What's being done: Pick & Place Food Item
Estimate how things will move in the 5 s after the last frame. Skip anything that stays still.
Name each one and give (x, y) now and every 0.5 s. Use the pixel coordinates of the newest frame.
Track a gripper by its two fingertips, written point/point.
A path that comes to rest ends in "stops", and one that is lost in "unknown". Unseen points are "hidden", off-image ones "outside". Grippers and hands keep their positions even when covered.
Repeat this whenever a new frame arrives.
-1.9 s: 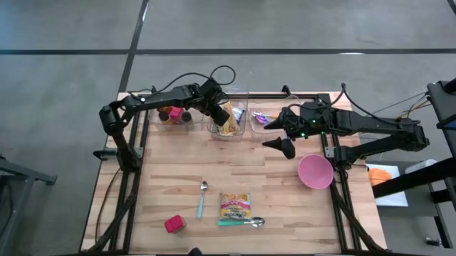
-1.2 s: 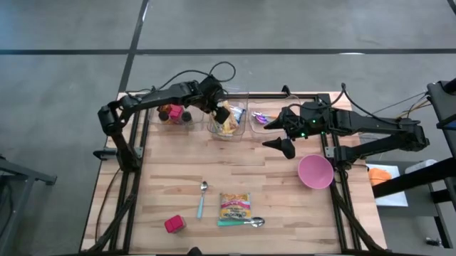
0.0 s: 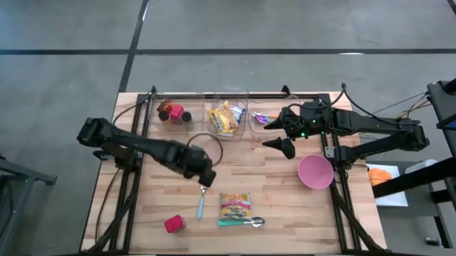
spoon with light blue handle: (202, 200) (202, 200) (202, 200) (202, 200) (199, 199) (200, 193) (204, 182) (221, 161) (237, 136) (242, 126) (242, 126)
robot's left gripper: (193, 171)/(206, 177) (196, 189)/(206, 192) (197, 196)/(207, 199) (196, 197)/(205, 199) (195, 195)/(198, 196) (196, 194)/(197, 195) (203, 182)/(204, 183) (221, 160)/(222, 160) (238, 131)/(239, 131) (243, 124)/(243, 125) (243, 126)/(243, 126)
robot's right gripper: (263, 144)/(264, 129) (263, 144)/(264, 129) (263, 144)/(264, 129) (263, 144)/(264, 130) (263, 144)/(264, 130) (263, 144)/(264, 130) (264, 143)/(265, 129) (264, 138)/(268, 125) (258, 142)/(262, 130) (243, 139)/(248, 128) (237, 138)/(241, 128)

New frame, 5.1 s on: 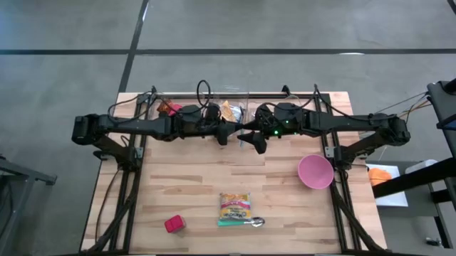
spoon with light blue handle: (242, 126) (243, 126) (243, 126) (256, 120) (270, 115) (275, 115) (277, 120) (278, 124) stops
robot's left gripper: (243, 126)/(243, 126) (243, 126)/(243, 126) (242, 125)/(245, 127) (239, 124)/(242, 127) (228, 126)/(232, 129) (228, 126)/(232, 130) (226, 126)/(231, 130) (222, 123)/(226, 127) stops
robot's right gripper: (237, 137)/(241, 128) (240, 133)/(240, 132) (240, 133)/(241, 131) (248, 127)/(249, 126) (268, 113)/(268, 112) (273, 116)/(273, 115) (274, 120)/(274, 119) (277, 124)/(278, 123) (277, 127)/(278, 125) stops

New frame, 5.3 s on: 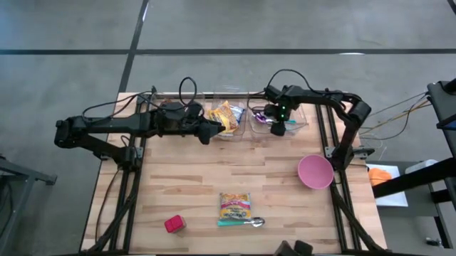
yellow, pink and blue snack packet: (235, 206) (235, 206) (235, 206) (235, 206) (235, 206) (235, 206) (235, 207) (235, 207) (236, 207) (239, 199) (243, 184)
robot's left gripper: (221, 124)/(226, 128) (219, 126)/(224, 130) (212, 127)/(218, 131) (210, 132)/(215, 138) (201, 143)/(206, 151) (195, 146)/(198, 155) stops
robot's right gripper: (276, 130)/(279, 122) (276, 122)/(279, 114) (279, 142)/(280, 134) (269, 165)/(271, 157) (252, 182)/(253, 172) (242, 195)/(243, 184) (245, 201)/(245, 190) (246, 197)/(246, 195) (246, 196)/(246, 196) (249, 191)/(249, 191) (251, 181)/(251, 181)

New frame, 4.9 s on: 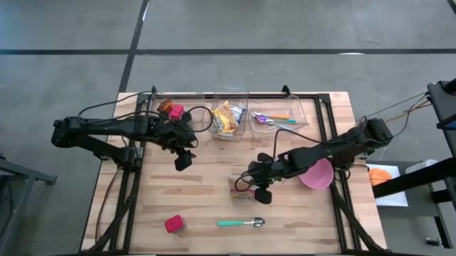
yellow, pink and blue snack packet: (243, 188) (243, 171) (244, 148) (244, 120) (238, 101) (228, 94) (222, 97) (224, 103) (227, 105) stops
robot's left gripper: (193, 147)/(195, 157) (193, 146)/(196, 155) (208, 138)/(211, 148) (210, 134)/(213, 142) (211, 131)/(216, 139) (210, 132)/(216, 139) (216, 131)/(220, 137) (215, 125)/(217, 135) (215, 127)/(217, 138) stops
robot's right gripper: (250, 183)/(250, 183) (250, 171)/(250, 171) (252, 138)/(253, 138) (251, 110)/(251, 110) (246, 96)/(246, 96) (236, 87)/(236, 87) (226, 88)/(226, 88) (231, 99)/(231, 99) (236, 106)/(236, 106) stops

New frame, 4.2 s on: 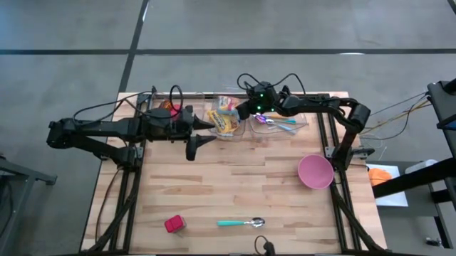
robot's left gripper: (215, 127)/(217, 138) (214, 129)/(216, 139) (214, 129)/(216, 139) (214, 129)/(216, 139) (214, 129)/(216, 140) (214, 130)/(216, 140) (212, 131)/(214, 141) (204, 138)/(206, 148) (199, 142)/(200, 152) stops
robot's right gripper: (236, 108)/(236, 108) (236, 108)/(236, 108) (236, 109)/(236, 109) (234, 112)/(235, 111) (232, 115)/(236, 110) (234, 115)/(238, 109) (246, 147)/(246, 137) (251, 177)/(250, 166) (243, 208)/(241, 196) (243, 225)/(241, 213) (249, 227)/(247, 215)

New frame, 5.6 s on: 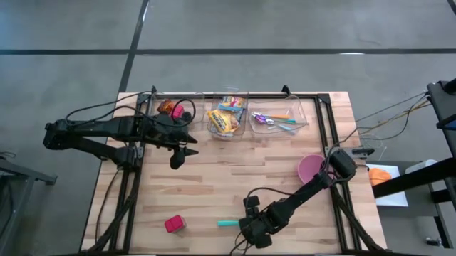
spoon with teal handle: (241, 223) (240, 223) (240, 223) (242, 219) (244, 215) (249, 195) (262, 151) (272, 112) (282, 106) (281, 110) (280, 115)
robot's left gripper: (197, 143)/(198, 153) (197, 143)/(198, 153) (197, 143)/(198, 153) (197, 143)/(198, 153) (196, 143)/(197, 153) (201, 141)/(202, 151) (201, 141)/(202, 151) (201, 137)/(203, 146) stops
robot's right gripper: (249, 226)/(247, 218) (248, 222)/(247, 222) (248, 222)/(248, 222) (248, 223)/(248, 222) (250, 218)/(250, 218) (254, 200)/(254, 200) (266, 159)/(266, 159) (276, 120)/(277, 120) (285, 111)/(285, 111) (284, 110)/(284, 110) (284, 117)/(284, 117)

